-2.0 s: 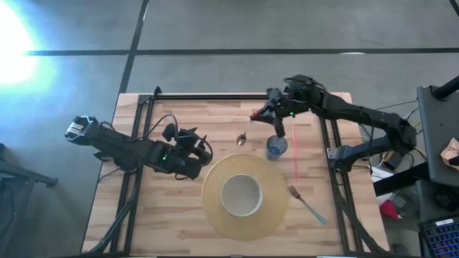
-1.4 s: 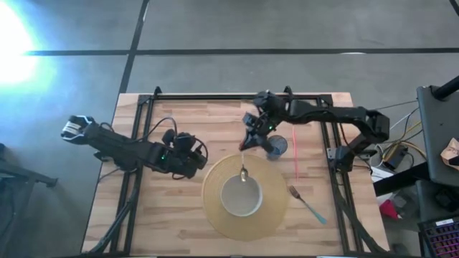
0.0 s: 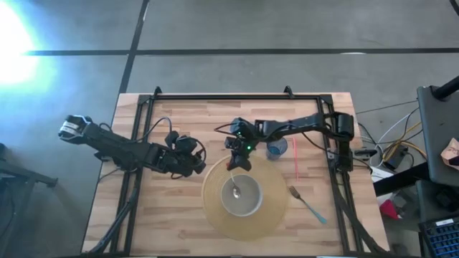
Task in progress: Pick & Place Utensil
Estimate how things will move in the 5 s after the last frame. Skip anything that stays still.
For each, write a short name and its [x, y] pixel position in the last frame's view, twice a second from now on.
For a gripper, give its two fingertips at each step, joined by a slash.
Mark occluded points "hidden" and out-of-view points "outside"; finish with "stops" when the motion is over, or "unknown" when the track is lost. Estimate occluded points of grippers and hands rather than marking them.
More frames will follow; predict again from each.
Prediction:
spoon with orange handle: [234, 183] [235, 183] [237, 186] [239, 192] stops
robot's left gripper: [197, 141]/[204, 148] [198, 141]/[204, 148] [198, 140]/[204, 148] [198, 141]/[205, 148] [198, 139]/[205, 146] [201, 130]/[207, 137] [207, 129]/[213, 137] stops
robot's right gripper: [227, 170]/[227, 170] [228, 170]/[228, 170] [230, 172]/[229, 170] [236, 169]/[235, 166] [254, 165]/[252, 161] [271, 160]/[271, 157] [283, 168]/[285, 166] [285, 182]/[287, 181] [296, 176]/[299, 174] [298, 174]/[305, 172] [293, 174]/[299, 172]

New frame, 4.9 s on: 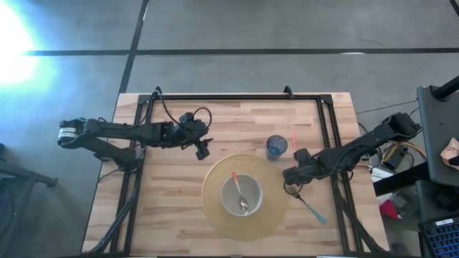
pink straw: [295, 153] [295, 153] [294, 153] [294, 152] [297, 150] [298, 143] [298, 133] [292, 117] [272, 117] [252, 122] [241, 126]
robot's left gripper: [208, 129]/[212, 138] [208, 129]/[212, 138] [208, 129]/[212, 138] [209, 129]/[212, 138] [209, 132]/[213, 140] [214, 129]/[218, 137] [218, 125]/[222, 134] [228, 119]/[231, 129] [239, 123]/[240, 133] [244, 128]/[244, 138] [247, 132]/[246, 142]
robot's right gripper: [292, 174]/[298, 172] [294, 174]/[300, 171] [296, 174]/[299, 173] [303, 172]/[303, 172] [308, 169]/[308, 169] [306, 163]/[306, 163] [304, 156]/[304, 156] [298, 140]/[298, 140] [283, 136]/[283, 136] [263, 146]/[263, 146] [252, 147]/[252, 147]

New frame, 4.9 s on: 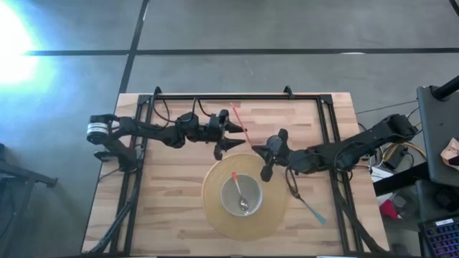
pink straw: [242, 126] [239, 125] [238, 125] [239, 127] [242, 133] [245, 139] [245, 144] [246, 145] [247, 145] [248, 145] [266, 137]
robot's left gripper: [247, 130]/[246, 140] [246, 132]/[244, 142] [245, 135]/[245, 137] [245, 136]/[245, 137] [246, 139]/[246, 139] [246, 146]/[246, 146] [246, 151]/[246, 151] [246, 151]/[246, 151] [246, 148]/[246, 148] [246, 148]/[246, 149] [245, 143]/[245, 153]
robot's right gripper: [252, 147]/[252, 147] [249, 147]/[249, 147] [248, 146]/[248, 146] [248, 147]/[249, 146] [252, 147]/[255, 141] [257, 143]/[260, 134] [248, 145]/[250, 136] [240, 141]/[243, 133] [243, 138]/[243, 137] [245, 138]/[245, 138] [257, 132]/[257, 132]

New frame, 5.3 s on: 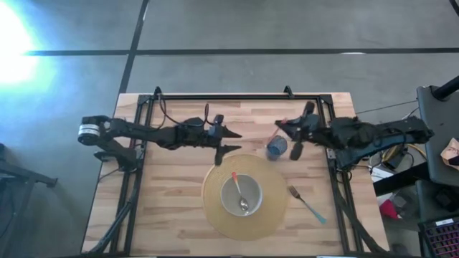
pink straw: [276, 132] [288, 121] [283, 126] [278, 131] stops
robot's left gripper: [242, 137]/[242, 147] [227, 130]/[228, 139] [224, 131]/[225, 141] stops
robot's right gripper: [275, 123]/[275, 123] [289, 109]/[289, 109] [282, 111]/[282, 111] [274, 117]/[274, 117] [269, 121]/[269, 121] [269, 121]/[270, 121] [269, 121]/[273, 118] [278, 120]/[283, 116] [280, 141]/[281, 137] [277, 170]/[277, 165] [286, 183]/[288, 178]

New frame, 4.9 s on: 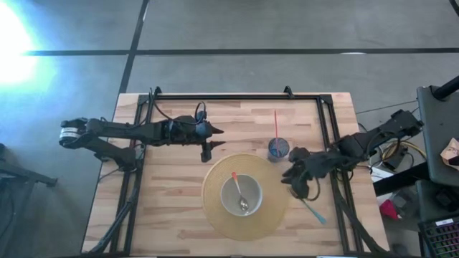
fork with teal handle: [306, 204] [306, 204] [306, 204] [306, 204] [306, 204] [306, 204] [306, 205] [306, 207] [302, 209] [287, 206] [276, 189]
robot's left gripper: [223, 132]/[225, 141] [220, 137]/[222, 146] [219, 153]/[219, 162] [218, 156]/[218, 165] [218, 156]/[218, 165] [218, 156]/[218, 165] [218, 156]/[218, 165] [218, 156]/[218, 165] [218, 156]/[219, 165] [222, 155]/[224, 162] [224, 159]/[225, 167]
robot's right gripper: [282, 182]/[283, 177] [294, 196]/[296, 191] [299, 202]/[302, 195] [304, 202]/[308, 195] [303, 203]/[307, 197] [302, 204]/[306, 198] [302, 204]/[306, 200] [305, 201]/[305, 200] [298, 209]/[298, 209] [277, 205]/[277, 205] [265, 187]/[265, 187]

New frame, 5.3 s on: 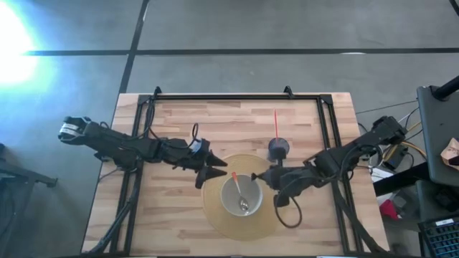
fork with teal handle: [270, 178] [251, 163] [245, 151] [244, 142] [244, 140] [244, 141] [244, 143] [243, 145] [243, 145] [241, 143] [239, 141]
robot's left gripper: [227, 164]/[227, 172] [227, 158]/[227, 166] [224, 152]/[225, 160] [227, 148]/[229, 156] [229, 146]/[232, 153] [230, 146]/[232, 150] [231, 147]/[231, 147] [231, 147]/[231, 147] [231, 147]/[231, 147] [229, 144]/[229, 144] [225, 141]/[225, 141]
robot's right gripper: [260, 178]/[260, 177] [246, 168]/[246, 168] [240, 154]/[240, 154] [239, 145]/[239, 145] [239, 144]/[239, 144] [239, 144]/[239, 144] [239, 144]/[239, 144] [239, 144]/[239, 144] [240, 145]/[237, 143] [241, 145]/[238, 141] [243, 140]/[241, 135]

